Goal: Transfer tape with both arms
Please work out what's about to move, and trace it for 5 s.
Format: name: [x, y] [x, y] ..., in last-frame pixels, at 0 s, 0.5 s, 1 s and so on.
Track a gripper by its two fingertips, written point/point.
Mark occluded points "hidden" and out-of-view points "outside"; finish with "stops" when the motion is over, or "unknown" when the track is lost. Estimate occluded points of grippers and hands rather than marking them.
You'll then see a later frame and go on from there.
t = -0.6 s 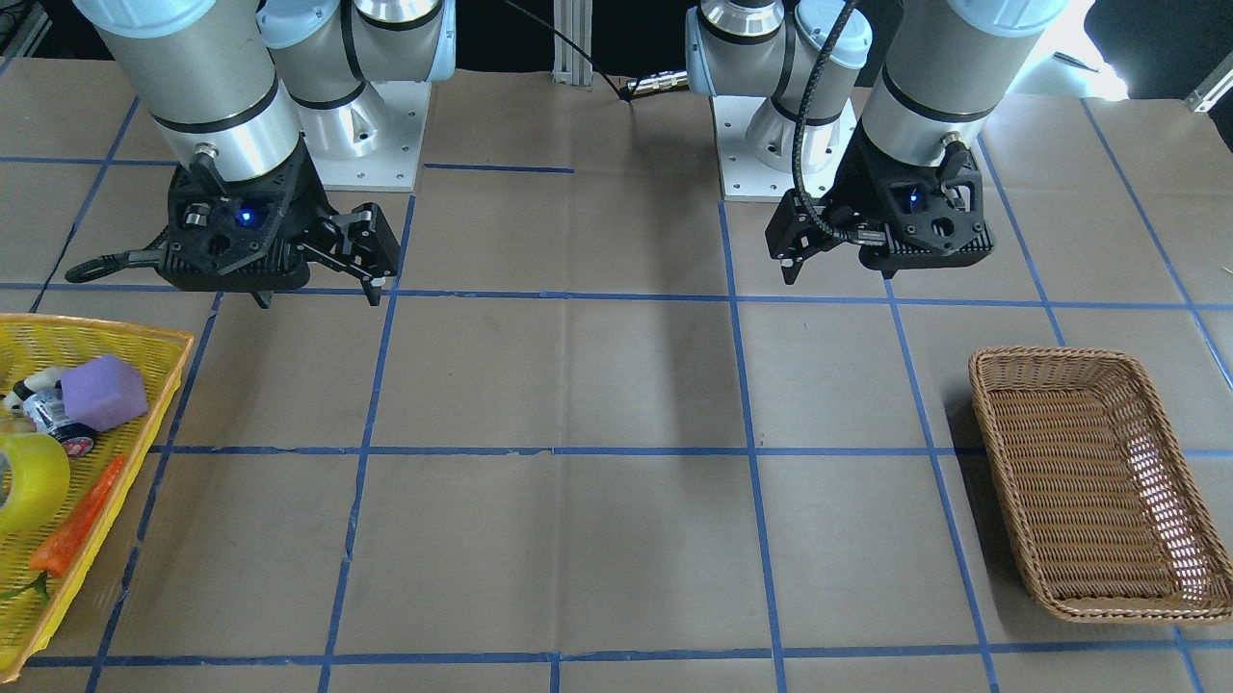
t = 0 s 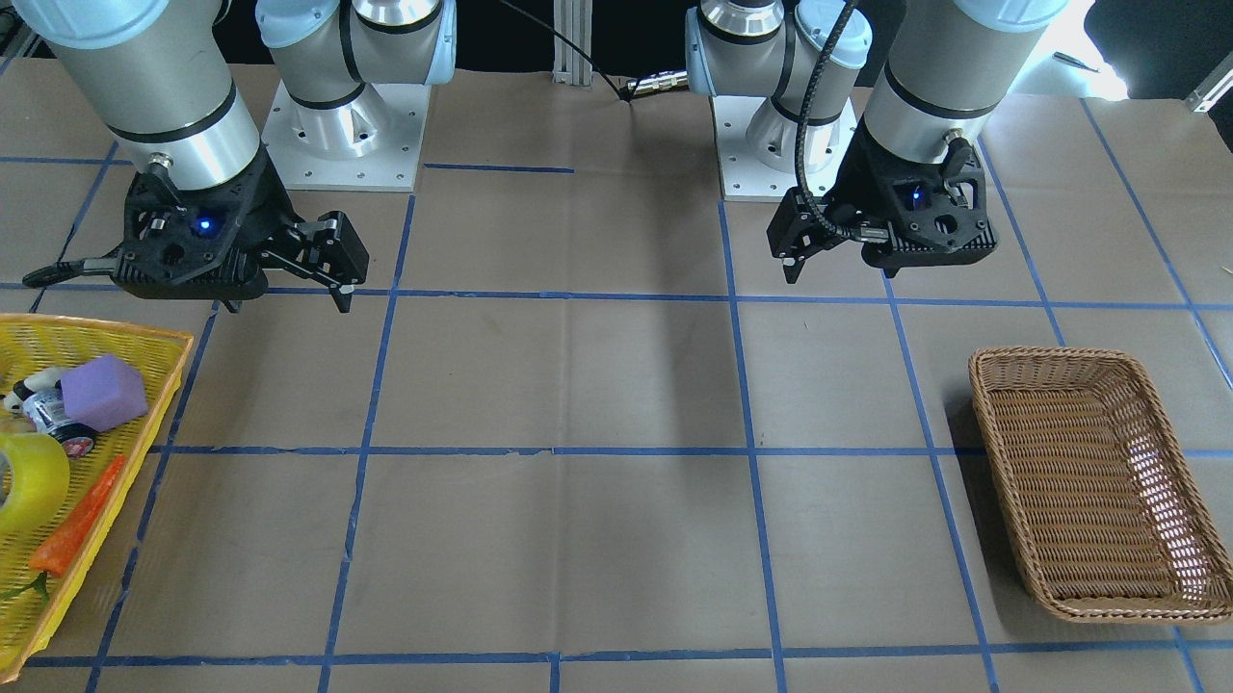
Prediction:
yellow tape roll: [23, 483] [23, 483] [23, 483] [22, 480] [19, 471] [62, 457] [224, 434] [386, 410] [513, 389] [567, 372] [607, 360]
robot's left gripper: [880, 273]/[791, 277] [881, 274]/[792, 278] [881, 275]/[792, 280] [881, 275]/[792, 280] [880, 275]/[791, 280] [880, 275]/[791, 279] [880, 276]/[791, 280] [879, 277]/[791, 282] [880, 276]/[791, 280] [877, 275]/[789, 280] [806, 309]/[730, 316]
robot's right gripper: [343, 305]/[245, 305] [259, 343]/[157, 349] [85, 450]/outside [50, 477]/outside [63, 459]/outside [39, 454]/[21, 456] [114, 436]/[93, 439] [404, 408]/[386, 410] [582, 363]/[564, 361] [620, 358]/[566, 357] [450, 393]/[363, 393]

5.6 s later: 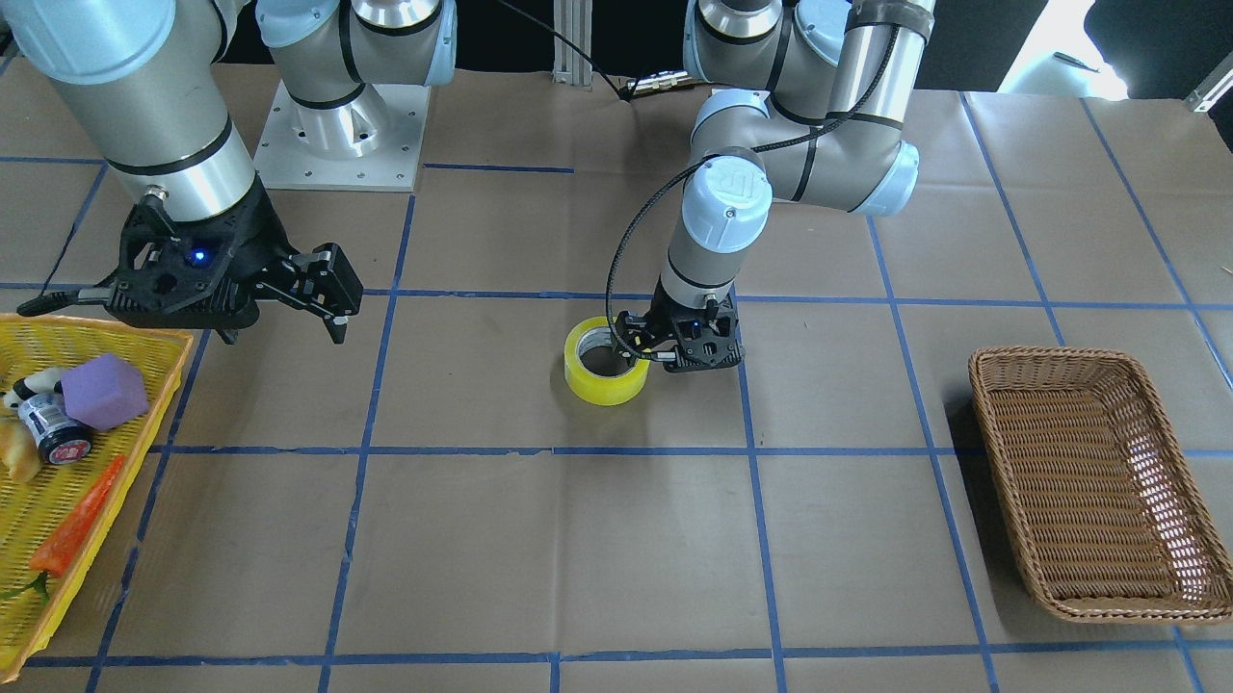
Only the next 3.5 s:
yellow tape roll: [607, 360] [615, 366] [624, 373] [743, 410] [953, 449] [1102, 481] [1097, 494] [1096, 497]
robot's left gripper: [696, 352]/[634, 358] [681, 356]/[623, 360] [665, 370]/[649, 371] [779, 417]/[763, 418] [1054, 466]/[1035, 462] [1153, 495]/[1128, 489] [1157, 462]/[1090, 444] [998, 341]/[917, 330]

